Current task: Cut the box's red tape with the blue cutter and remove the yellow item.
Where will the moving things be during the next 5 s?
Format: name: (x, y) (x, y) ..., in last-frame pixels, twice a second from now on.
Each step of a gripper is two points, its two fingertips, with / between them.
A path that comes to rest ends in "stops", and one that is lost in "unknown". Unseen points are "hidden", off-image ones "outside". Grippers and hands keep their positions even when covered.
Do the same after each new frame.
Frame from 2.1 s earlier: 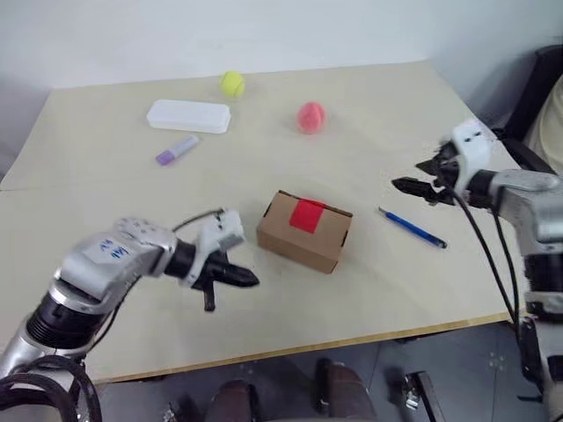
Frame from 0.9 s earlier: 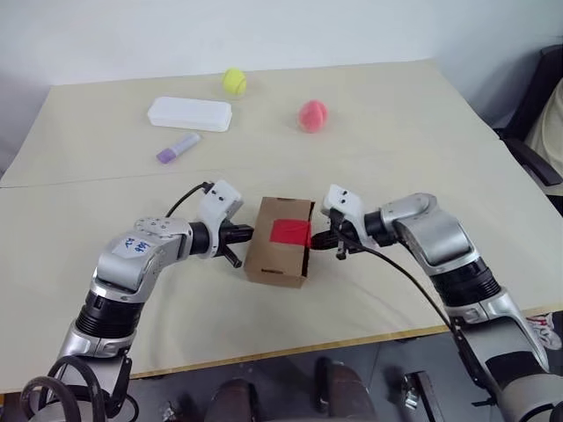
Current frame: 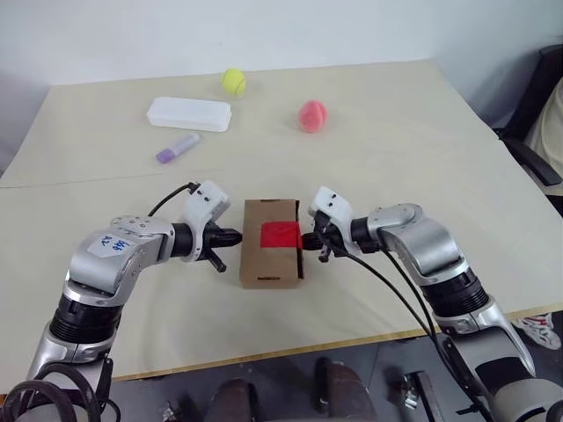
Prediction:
cardboard box with red tape: (272, 244) (277, 247) (279, 247) (281, 247) (282, 247) (282, 247) (284, 245) (285, 241) (287, 237) (289, 237) (293, 238)
left gripper: (244, 237)/(240, 234) (238, 244)/(234, 240) (248, 238)/(244, 235) (260, 234)/(255, 230) (271, 230)/(267, 226) (269, 230)/(266, 226) (269, 229)/(265, 226) (270, 229)/(266, 225) (271, 229)/(267, 225) (274, 228)/(271, 225) (277, 229)/(274, 226)
right gripper: (296, 242)/(301, 237) (311, 230)/(317, 219) (321, 229)/(331, 210) (319, 236)/(331, 213) (318, 244)/(330, 215) (315, 252)/(327, 237) (308, 244)/(314, 239) (307, 233)/(312, 228) (306, 221)/(311, 217) (314, 214)/(319, 211) (333, 217)/(337, 214)

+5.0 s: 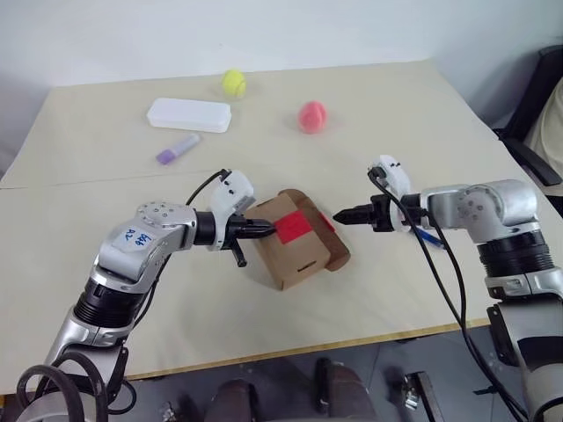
cardboard box with red tape: (293, 238) (289, 239) (282, 240) (286, 238) (292, 221) (292, 207) (291, 208) (289, 209) (296, 227) (302, 229) (311, 229)
yellow duck toy: hidden hidden hidden hidden hidden hidden hidden (268, 224) (280, 236) (282, 240) (287, 241)
left gripper: (277, 229)/(274, 226) (263, 235)/(259, 231) (255, 239)/(252, 236) (261, 238)/(258, 235) (264, 225)/(260, 222) (263, 223)/(259, 219) (256, 223)/(252, 219) (249, 224)/(245, 220) (254, 238)/(249, 233) (247, 235)/(234, 217) (271, 206)/(261, 169)
right gripper: (333, 217)/(337, 214) (312, 228)/(316, 224) (297, 234)/(301, 230) (302, 235)/(305, 231) (306, 212)/(311, 207) (306, 198)/(311, 194) (317, 195)/(323, 191) (329, 192)/(335, 188) (332, 225)/(337, 220) (334, 223)/(357, 207) (365, 219)/(385, 185)

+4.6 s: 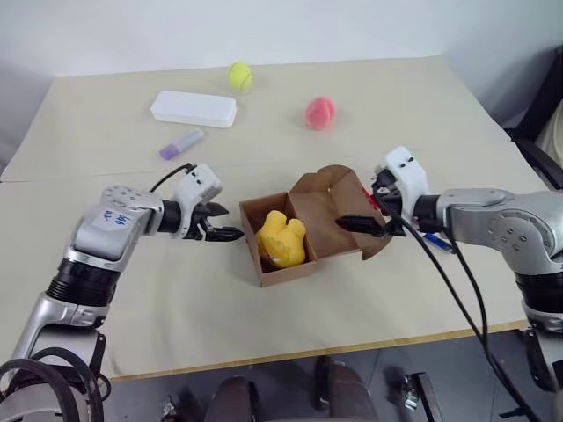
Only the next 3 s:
yellow duck toy: (281, 240) (289, 241) (288, 237) (301, 216) (243, 205) (171, 210) (122, 211)
left gripper: (245, 234)/(230, 212) (278, 199)/(269, 158) (289, 250)/(283, 223) (303, 219)/(293, 204) (251, 205)/(234, 187) (184, 207)/(156, 185) (150, 191)/(113, 165)
right gripper: (335, 221)/(362, 201) (372, 218)/(391, 181) (381, 220)/(408, 181) (384, 223)/(410, 183) (381, 227)/(401, 185) (377, 224)/(393, 182) (378, 223)/(391, 183)

